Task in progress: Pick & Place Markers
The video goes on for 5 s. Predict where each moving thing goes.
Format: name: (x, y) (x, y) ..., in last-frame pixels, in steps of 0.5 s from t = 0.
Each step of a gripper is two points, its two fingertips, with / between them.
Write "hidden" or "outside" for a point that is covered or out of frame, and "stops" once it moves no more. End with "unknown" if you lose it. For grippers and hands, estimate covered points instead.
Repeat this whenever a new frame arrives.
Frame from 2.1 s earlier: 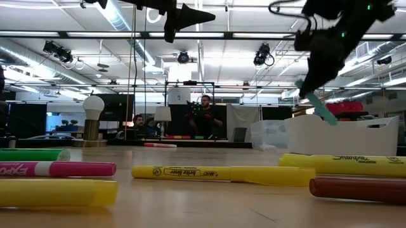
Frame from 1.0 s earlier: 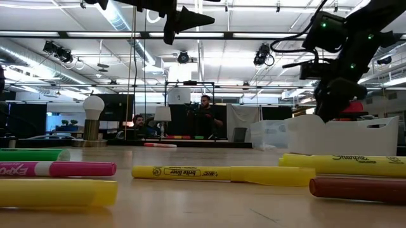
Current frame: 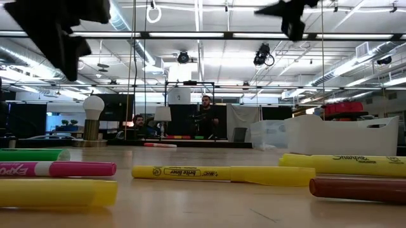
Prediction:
green highlighter: (30, 155) (30, 155) (30, 155) (30, 155) (63, 128) (143, 62) (193, 0) hidden hidden (242, 5) (309, 37)
robot's left gripper: (77, 80)/(65, 67) (49, 97)/(26, 85) (8, 140)/outside (2, 161)/outside outside (105, 98)/(104, 94) (193, 5)/outside outside outside outside outside
robot's right gripper: outside/(255, 14) outside outside outside outside (254, 36)/(256, 49) outside outside outside outside (299, 30)/(301, 33)

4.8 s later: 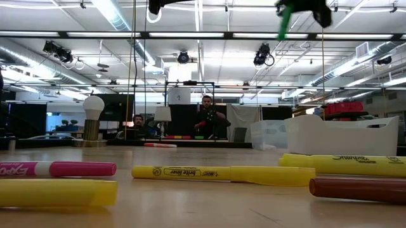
green highlighter: (286, 18) (343, 67) (352, 113) hidden hidden hidden hidden hidden hidden hidden hidden
robot's left gripper: outside outside (202, 0)/outside (202, 0)/outside (202, 0)/outside (202, 0)/outside outside outside (198, 3)/outside (197, 6)/outside (196, 8)/outside
robot's right gripper: (276, 7)/(277, 12) (325, 62)/(327, 63) (330, 109)/(332, 109) (329, 131)/(331, 130) (316, 116)/(322, 117) (285, 59)/(291, 66) outside/(315, 0) outside/(404, 1) outside/(389, 119) outside/(389, 168) outside/(383, 182)

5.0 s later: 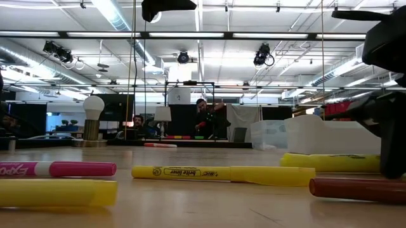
yellow Sharpie highlighter: (346, 163) (346, 164) (346, 164) (348, 163) (348, 137) (332, 52) (341, 47) (342, 70) (344, 82) stops
robot's left gripper: (196, 8)/outside (196, 8)/outside (196, 9)/outside (196, 9)/outside (196, 9)/outside (196, 13)/outside (196, 21)/(206, 0) stops
robot's right gripper: outside/(383, 182) outside/(392, 143) (367, 126)/(326, 134) (367, 189)/(348, 185) (348, 129)/(344, 133) (330, 49)/(329, 53) (345, 48)/(345, 49) (344, 71)/(342, 71) (351, 87)/(349, 88) stops

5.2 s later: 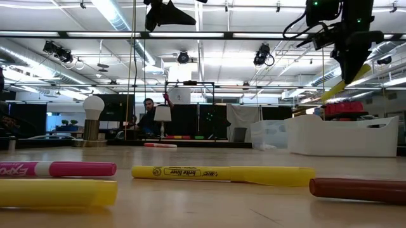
robot's left gripper: (196, 23)/(206, 2) (196, 23)/(206, 2) (196, 23)/(206, 2) (196, 23)/(206, 2) (196, 23)/(206, 2) (196, 23)/(206, 2) (196, 23)/(206, 2) (200, 14)/outside (203, 7)/outside (205, 3)/outside (153, 53)/(156, 39)
robot's right gripper: (349, 83)/(348, 83) (361, 99)/(360, 100) (334, 120)/(333, 120) (330, 131)/(328, 132) (309, 82)/(311, 88) (304, 44)/(305, 53) outside/(280, 4) (323, 2)/(321, 14) (322, 16)/(320, 26) (321, 19)/(318, 27) (315, 22)/(314, 30)

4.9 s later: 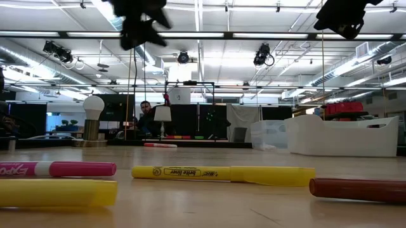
pink Expo marker: (53, 169) (53, 169) (53, 169) (53, 169) (54, 169) (67, 157) (161, 39) hidden hidden hidden (276, 72)
robot's left gripper: (169, 44)/(174, 27) (80, 80)/(69, 74) (57, 91)/(7, 74) (63, 132)/(14, 129) (54, 181)/(7, 194) (52, 175)/(48, 176) (171, 37)/(172, 35) outside outside (194, 1)/outside (191, 16)/outside
robot's right gripper: (319, 20)/(317, 29) (302, 42)/(304, 49) (294, 44)/(295, 52) (304, 54)/(304, 61) (312, 57)/(311, 64) (307, 41)/(307, 49) (261, 8)/(263, 18) outside outside outside (269, 69)/(271, 69)

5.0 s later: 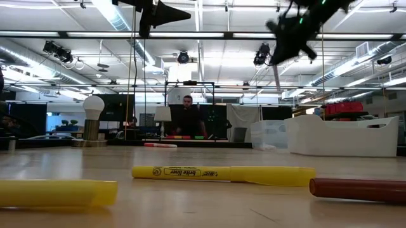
black marker with white cap: hidden hidden hidden hidden hidden hidden hidden (18, 167) (56, 160) (68, 149) (117, 103)
robot's left gripper: (191, 16)/outside (191, 16)/outside (191, 19)/(197, 4) (190, 21)/(195, 7) (116, 48)/(98, 26) outside outside outside (66, 135)/(40, 140) (63, 172)/(51, 176) (77, 151)/(74, 151)
robot's right gripper: (269, 62)/(270, 63) (269, 121)/(270, 121) (267, 129)/(273, 131) (261, 69)/(267, 74) (272, 35)/(273, 40) (269, 43)/(270, 46) (267, 47)/(268, 50) stops

